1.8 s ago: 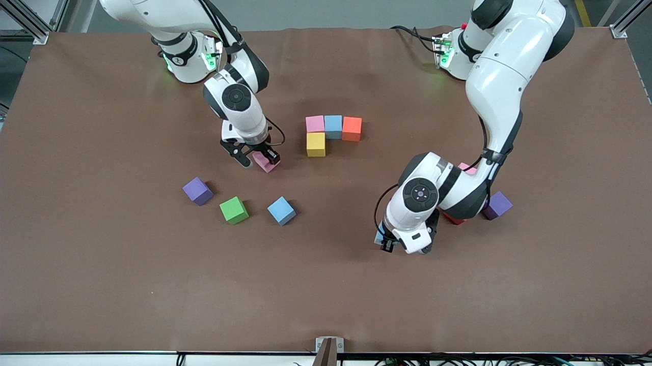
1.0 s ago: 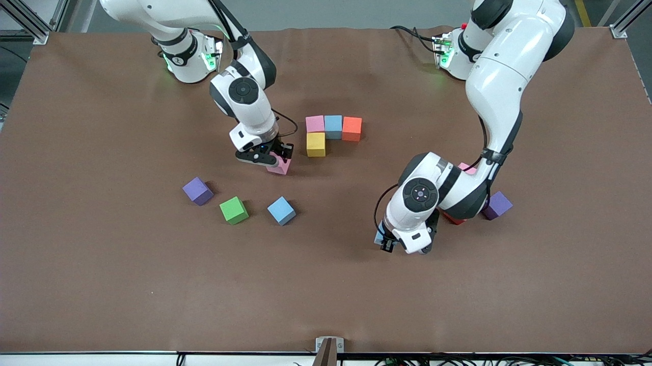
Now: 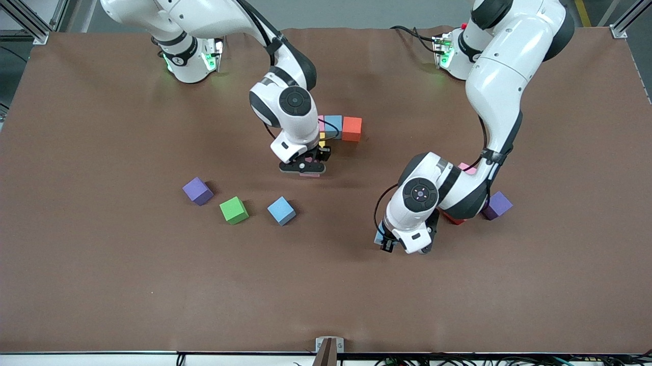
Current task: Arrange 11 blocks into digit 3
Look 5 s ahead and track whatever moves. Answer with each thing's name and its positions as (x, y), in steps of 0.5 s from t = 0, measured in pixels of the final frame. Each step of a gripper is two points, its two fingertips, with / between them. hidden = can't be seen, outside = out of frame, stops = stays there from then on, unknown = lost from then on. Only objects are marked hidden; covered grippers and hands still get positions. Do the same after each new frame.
blue block: (385, 235) (381, 233) (374, 226) (374, 225) (379, 227) (379, 226) (379, 223) (377, 216) (373, 202) (357, 182) (343, 169)
robot's left gripper: (385, 243)/(389, 228) (383, 243)/(388, 227) (372, 231)/(376, 215) (374, 232)/(378, 217) (379, 236)/(383, 220) (381, 233)/(380, 217) (381, 231)/(380, 215) (379, 228)/(378, 212) (372, 210)/(373, 195) (357, 188)/(357, 174) (342, 174)/(343, 161)
robot's right gripper: (301, 162)/(317, 163) (306, 161)/(322, 161) (307, 161)/(323, 161) (307, 161)/(322, 161) (307, 161)/(322, 161) (309, 159)/(324, 159) (308, 159)/(324, 159) (301, 160)/(326, 161) (291, 160)/(318, 162) (247, 166)/(275, 174) (222, 179)/(248, 194)

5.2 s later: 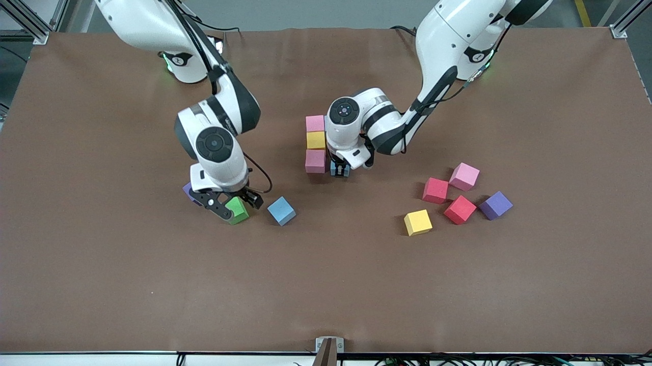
blue block: (281, 210) (281, 210) (281, 210) (281, 210) (280, 209) (293, 202) (308, 193) (312, 188) (315, 184) (318, 181) (318, 180)
robot's left gripper: (340, 173)/(341, 159) (336, 173)/(337, 159) (334, 172)/(335, 158) (333, 177)/(335, 153) (331, 176)/(334, 152) (343, 181)/(350, 157) (380, 212)/(395, 189) (400, 226)/(419, 207) (409, 229)/(434, 217) (410, 228)/(435, 218) (411, 227)/(431, 220)
robot's right gripper: (229, 188)/(252, 204) (245, 207)/(263, 228) (258, 209)/(275, 229) (269, 204)/(286, 224) (274, 202)/(286, 214) (288, 197)/(303, 204) (297, 195)/(313, 195) (300, 191)/(315, 191) (304, 187)/(319, 187) (306, 184)/(321, 184) (307, 182)/(322, 182)

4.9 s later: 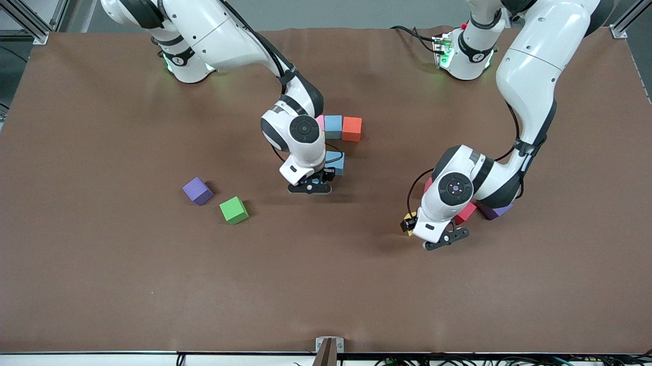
yellow block: (417, 224) (413, 223) (389, 211) (375, 192) (367, 177) (359, 173) (354, 173) (353, 175) (355, 180) (362, 186) (362, 186)
robot's left gripper: (409, 228)/(433, 219) (410, 227)/(423, 221) (386, 217)/(392, 203) (377, 197)/(377, 183) (369, 181)/(369, 167) (362, 178)/(361, 164) (356, 179)/(355, 165) (355, 179)/(354, 165) (358, 185)/(357, 171) (365, 192)/(363, 177) (365, 191)/(364, 177)

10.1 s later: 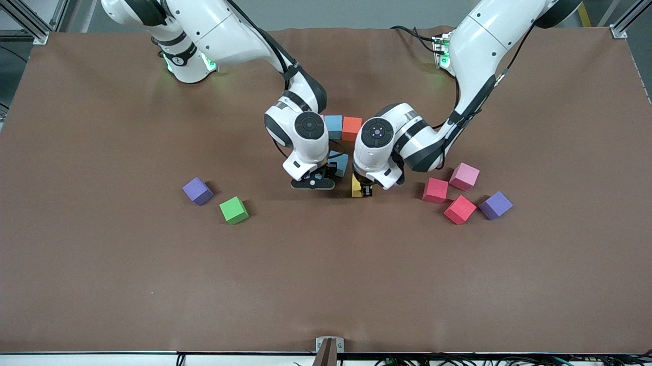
robot's right gripper: (308, 177)/(323, 177) (308, 177)/(323, 177) (308, 177)/(323, 177) (308, 177)/(323, 177) (308, 177)/(323, 177) (309, 177)/(325, 177) (309, 177)/(324, 177) (309, 177)/(324, 177) (303, 175)/(326, 176) (301, 176)/(327, 177) (283, 181)/(310, 185)

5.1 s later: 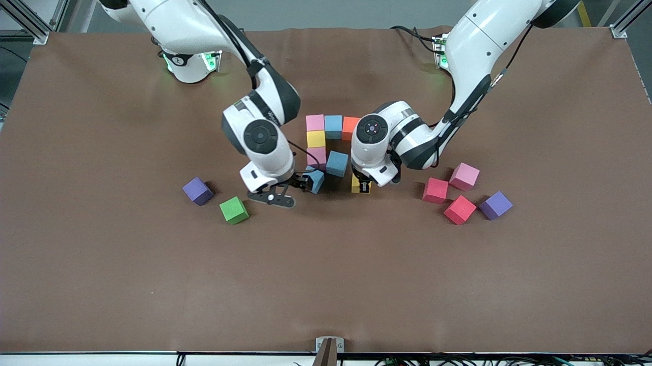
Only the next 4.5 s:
yellow block: (361, 182) (360, 181) (357, 176) (356, 171) stops
green block: (234, 210) (234, 210) (234, 210) (234, 210) (234, 210) (234, 210) (242, 207) (258, 204) (282, 202) (293, 201)
robot's left gripper: (363, 188)/(363, 174) (363, 187)/(363, 173) (359, 180)/(360, 167) (357, 173)/(359, 159) stops
robot's right gripper: (276, 183)/(303, 189) (235, 186)/(262, 197) (187, 195)/(212, 212) (178, 201)/(196, 224) (205, 200)/(217, 224) (221, 196)/(233, 219) (228, 202)/(236, 215) (252, 196)/(263, 207) (273, 199)/(288, 204) (283, 197)/(298, 200)

